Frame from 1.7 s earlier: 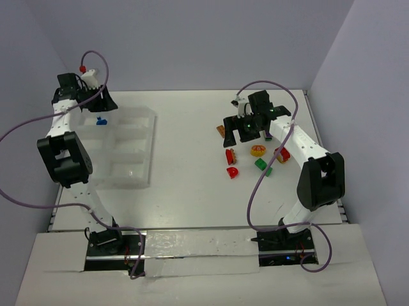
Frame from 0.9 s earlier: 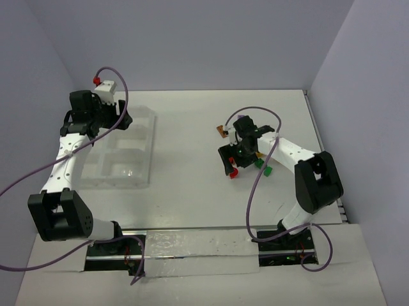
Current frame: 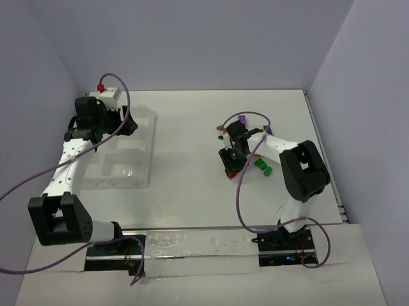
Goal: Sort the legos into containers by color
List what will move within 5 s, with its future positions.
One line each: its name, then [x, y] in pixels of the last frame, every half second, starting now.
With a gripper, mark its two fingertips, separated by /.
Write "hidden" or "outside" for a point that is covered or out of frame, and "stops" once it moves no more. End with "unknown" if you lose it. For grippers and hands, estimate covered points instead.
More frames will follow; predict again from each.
small rounded red lego: [233, 173] [213, 159] [198, 158] [193, 158] [194, 155] [152, 127] [92, 131] [93, 147] hidden hidden hidden
red lego brick: hidden [229, 157] [229, 157] [229, 157] [229, 157] [229, 157] [229, 157] [229, 157] [229, 157] [229, 157] [224, 150]
brown lego plate: hidden [233, 156] [233, 156] [233, 156] [233, 156] [233, 156] [233, 156] [233, 156] [233, 156] [233, 156] [228, 150]
robot's left gripper: [123, 123]/[137, 125] [152, 136]/[162, 137] [182, 150]/[188, 148] [192, 155]/[196, 154] [195, 156]/[195, 155] [156, 127]/[158, 126] [82, 127]/[85, 127] [81, 138]/[91, 136] [84, 123]/[96, 123] [102, 117]/[114, 118] [113, 120]/[125, 120]
robot's right gripper: [228, 175]/[235, 172] [220, 164]/[227, 160] [196, 163]/[201, 156] [192, 162]/[198, 155] [191, 162]/[198, 152] [190, 164]/[203, 148] [207, 155]/[222, 143] [213, 153]/[229, 141] [224, 154]/[241, 145] [225, 160]/[242, 152] [226, 158]/[235, 155]

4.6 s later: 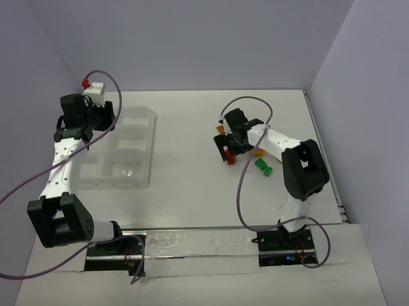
red lego brick: [229, 157] [223, 149] [216, 141] [210, 133] [201, 136] [200, 136] [199, 136] [198, 134] [187, 135] [183, 142] [182, 143]
brown lego plate: [233, 156] [227, 149] [220, 142] [213, 135] [204, 137] [202, 138] [201, 137] [200, 137] [189, 139] [185, 147] [185, 148]
robot's left gripper: [104, 118]/[116, 119] [115, 120]/[127, 120] [145, 131]/[153, 130] [175, 132]/[186, 133] [187, 133]/[199, 133] [192, 134]/[203, 134] [196, 134]/[201, 133] [196, 134]/[200, 134] [183, 138]/[185, 138] [179, 143]/[179, 146] [179, 143]/[180, 145]
robot's right gripper: [224, 160]/[241, 153] [227, 157]/[233, 156] [212, 135]/[219, 133] [207, 129]/[214, 132] [199, 131]/[206, 135] [196, 132]/[202, 137] [195, 131]/[201, 136] [190, 126]/[204, 139] [196, 120]/[207, 127] [194, 148]/[196, 141] [188, 149]/[189, 144]

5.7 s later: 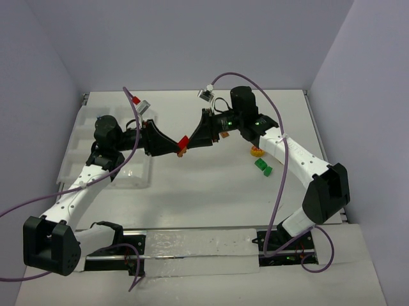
red lego brick: [182, 143] [181, 148] [176, 148] [145, 130] [88, 117] [81, 131] [86, 137] hidden hidden [89, 144] [89, 144]
brown lego plate: [184, 149] [184, 153] [184, 157] [185, 157] [184, 145] [184, 140] [182, 139] [174, 139] [163, 138] [162, 136] hidden
robot's left gripper: [180, 145]/[180, 147] [181, 146]/[182, 150] [181, 147]/[182, 149] [149, 125]/[151, 126] [80, 120]/[85, 119] [79, 132]/[84, 130] [82, 136]/[88, 134] [84, 130]/[96, 128] [146, 137]/[155, 147] [154, 141]/[162, 150] [155, 137]/[164, 145]
robot's right gripper: [186, 146]/[187, 143] [185, 151]/[186, 147] [185, 152]/[186, 148] [188, 156]/[188, 153] [185, 139]/[189, 135] [185, 139]/[189, 135] [182, 137]/[186, 133] [177, 135]/[182, 133] [164, 134]/[168, 136] [163, 133]/[166, 136] [160, 139]/[163, 142]

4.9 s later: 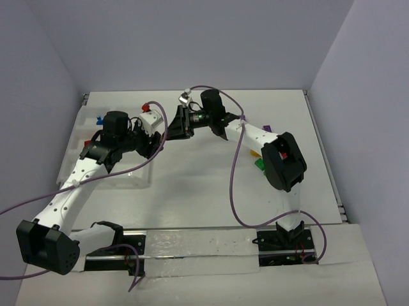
brown lego plate: hidden hidden hidden [83, 155] [79, 167] [89, 172] stops
brown lego plate: hidden hidden hidden [222, 131] [222, 131] [222, 131] [222, 131] [224, 132] [199, 136] [168, 142] [163, 144]
robot's left gripper: [155, 139]/[163, 147] [157, 140]/[162, 145] [156, 146]/[157, 147] [87, 159]/[88, 160] [79, 167]/[82, 167] [76, 163]/[85, 164] [83, 141]/[99, 146] [86, 131]/[102, 135] [121, 126]/[133, 127] [148, 132]/[156, 129] [158, 139]/[163, 137]
robot's right gripper: [162, 136]/[165, 139] [160, 141]/[162, 143] [160, 142]/[163, 145] [177, 136]/[188, 137] [198, 134]/[214, 130] [213, 132]/[228, 126] [217, 130]/[230, 125] [222, 134]/[227, 131] [197, 139]/[201, 136] [161, 146]/[165, 140] [162, 146]/[166, 141]

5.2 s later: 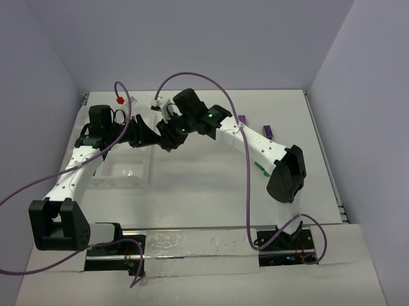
brown lego plate: [164, 145] [143, 143] [104, 140] [82, 145] [76, 150] [84, 160] [90, 167] stops
red lego with flower print: hidden hidden hidden [283, 154] [283, 154] [283, 154] [283, 154] [283, 154] [286, 154] [220, 112] [190, 114]
yellow lego with black stripes: hidden hidden [279, 157] [279, 157] [279, 157] [279, 157] [279, 157] [280, 157] [282, 156] [213, 114] [184, 116]
robot's left gripper: [160, 141]/[163, 139] [155, 142]/[156, 142] [104, 138]/[104, 138] [80, 143]/[81, 143] [76, 148]/[77, 148] [82, 155]/[87, 157] [84, 140]/[94, 143] [114, 116]/[124, 121] [117, 115]/[127, 120] [142, 108]/[150, 112] [173, 110]/[176, 114]
robot's right gripper: [162, 147]/[165, 141] [159, 151]/[171, 135] [219, 130]/[236, 118] [231, 141]/[248, 131] [234, 140]/[251, 130] [240, 142]/[257, 134] [257, 147]/[276, 140] [274, 154]/[291, 147] [281, 153]/[288, 150] [223, 110]/[228, 107] [185, 112]/[187, 108]

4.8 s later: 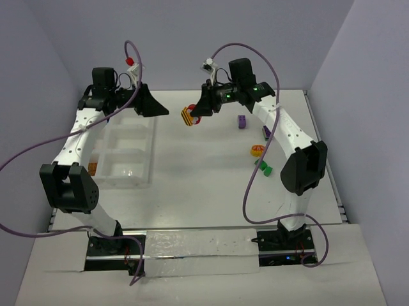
red lego with flower print: [194, 114] [184, 113] [191, 108] [205, 103] [210, 101] [211, 101] [211, 101] [201, 102] [184, 100] [177, 95] [173, 98]
yellow lego with black stripes: [187, 117] [178, 115] [165, 115] [144, 109] hidden [139, 117] [143, 121] stops
robot's left gripper: [164, 108]/[169, 111] [179, 113]/[181, 118] [176, 117]/[177, 119] [136, 105]/[141, 107] [131, 107]/[137, 108] [136, 114]/[142, 115] [135, 117]/[147, 119] [145, 90]/[155, 96] [168, 99]/[171, 106] [173, 99]/[173, 104] [176, 101]/[176, 103]
robot's right gripper: [190, 114]/[193, 111] [181, 113]/[183, 109] [181, 114]/[183, 110] [207, 101]/[211, 99] [206, 101]/[211, 98] [207, 101]/[212, 98] [207, 101]/[212, 98] [198, 99]/[202, 96] [180, 99]/[182, 98] [174, 94]/[175, 92] [171, 97]/[171, 95]

